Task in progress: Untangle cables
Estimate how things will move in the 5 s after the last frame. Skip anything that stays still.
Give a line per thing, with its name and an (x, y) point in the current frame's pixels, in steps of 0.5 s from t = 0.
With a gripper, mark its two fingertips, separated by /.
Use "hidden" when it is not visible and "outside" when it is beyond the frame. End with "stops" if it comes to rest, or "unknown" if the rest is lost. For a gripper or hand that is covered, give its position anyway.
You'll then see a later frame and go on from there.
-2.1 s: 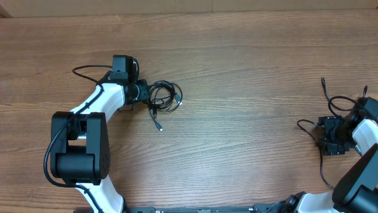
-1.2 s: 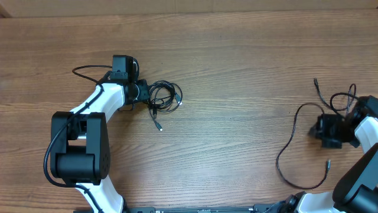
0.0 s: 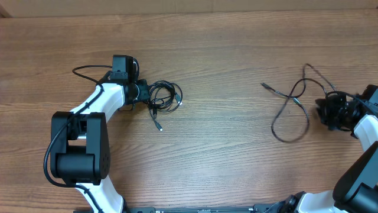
single long black cable: (299, 102) (303, 114) (303, 114) (304, 116) (305, 119) stops
tangled black cable bundle: (164, 99) (164, 99) (164, 98) (163, 98) (169, 107) (175, 113) (178, 114) (178, 114) (178, 114) (174, 111) (163, 104)
robot's left gripper: (140, 97)/(145, 96) (140, 97)/(146, 96) (141, 97)/(143, 96) (142, 97)/(142, 97) (148, 106)/(148, 106) (161, 111)/(161, 111) (161, 112)/(161, 112) (160, 111)/(161, 111) (159, 109)/(161, 109) (151, 106)/(151, 106) (131, 109)/(132, 109)
robot's right gripper: (316, 102)/(318, 110) (325, 98)/(335, 125) (307, 77)/(313, 84) (298, 102)/(298, 102) (281, 82)/(285, 85) (218, 88)/(224, 89) (198, 105)/(205, 104) (200, 108)/(207, 108) (196, 106)/(204, 105) (199, 107)/(199, 107) (215, 97)/(215, 97)

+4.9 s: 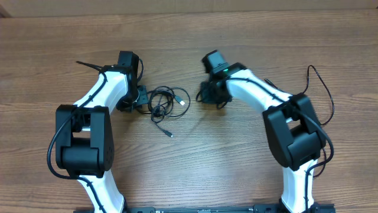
tangled black cable bundle: (165, 105) (151, 102) (159, 103) (167, 103) (167, 103) (169, 99) (164, 92) (158, 92) (156, 93) stops
robot's left gripper: (136, 107)/(136, 107) (123, 109)/(123, 109) (146, 102)/(146, 102) (145, 102)/(146, 102) (145, 102)/(146, 102) (137, 104)/(139, 104) (111, 107)/(112, 107) (91, 115)/(92, 114) (87, 117)/(88, 115) (81, 124)/(81, 122) (82, 123)/(86, 114)
robot's right gripper: (208, 100)/(208, 100) (210, 89)/(218, 90) (192, 89)/(202, 85) (181, 96)/(190, 90) (184, 90)/(185, 88) (210, 81)/(210, 81) (240, 72)/(240, 72) (247, 69)/(247, 69) (253, 68)/(253, 68) stops

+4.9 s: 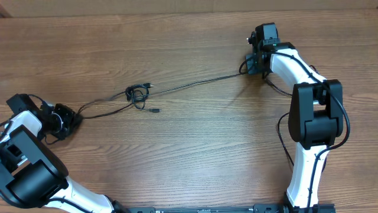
tangled black cable bundle: (152, 94) (160, 94) (165, 93) (165, 93) (166, 93) (168, 93) (172, 93) (173, 92) (173, 92) (175, 93) (170, 108)
robot's left gripper: (82, 123)/(84, 118) (92, 122)/(99, 114) (121, 98)/(130, 95) (124, 100)/(132, 98) (140, 94)/(140, 94) (141, 93)/(142, 93) (134, 95)/(136, 95) (143, 92)/(145, 91) (142, 91)/(145, 91) (142, 91)/(145, 91) (145, 92)/(148, 91)
robot's right gripper: (256, 67)/(256, 67) (239, 73)/(251, 70) (197, 85)/(209, 84) (173, 90)/(186, 88) (161, 85)/(174, 83) (165, 89)/(165, 89) (177, 114)/(177, 114) (165, 100)/(169, 98) (158, 89)/(164, 88) (170, 103)/(170, 103) (167, 121)/(167, 121)

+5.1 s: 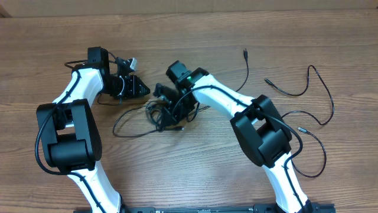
tangled black cable bundle: (169, 111) (172, 109) (175, 107) (175, 107) (176, 107) (176, 106) (176, 104) (172, 97) (178, 94) (182, 108) (182, 108)
robot's left gripper: (145, 92)/(149, 91) (145, 92)/(150, 91) (153, 98)/(154, 97) (157, 102)/(160, 102) (159, 102)/(162, 102) (159, 102)/(162, 102) (159, 101)/(161, 100) (158, 100)/(158, 100) (156, 99)/(156, 99) (150, 98)/(150, 98) (148, 98)/(150, 98)
robot's right gripper: (164, 125)/(164, 125) (165, 119)/(174, 116) (163, 109)/(175, 108) (165, 108)/(176, 108) (162, 104)/(173, 104) (160, 113)/(171, 113) (164, 112)/(168, 112) (161, 99)/(161, 99) (180, 84)/(180, 84) (199, 72)/(199, 72) (186, 88)/(192, 95)

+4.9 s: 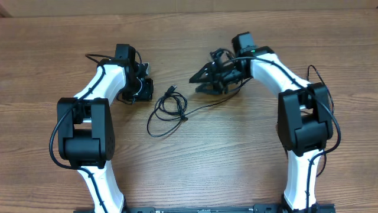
tangled black cable bundle: (182, 108) (182, 108) (183, 108) (185, 108) (185, 109) (184, 107) (182, 100) (182, 95) (179, 89) (193, 103) (194, 104)
robot's left gripper: (148, 98)/(150, 98) (152, 102)/(163, 101) (159, 99)/(168, 98) (164, 101)/(172, 99) (165, 102)/(170, 101) stops
robot's right gripper: (191, 83)/(196, 90) (178, 99)/(185, 105) (180, 101)/(188, 106) (180, 103)/(189, 107) (175, 103)/(185, 107) (179, 105)/(179, 105) (180, 93)/(180, 93) (181, 79)/(181, 79) (179, 63)/(179, 63) (182, 46)/(182, 46) (187, 73)/(190, 77)

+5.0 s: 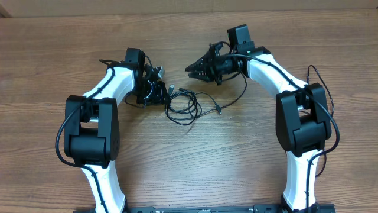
robot's right gripper: (187, 73)/(190, 77) (200, 93)/(204, 96) (198, 108)/(204, 111) (198, 112)/(203, 113) (199, 109)/(204, 110) (203, 103)/(209, 105) (194, 106)/(202, 108) (200, 104)/(208, 105) (198, 104)/(206, 105) (202, 104)/(211, 104) (206, 105)/(215, 105)

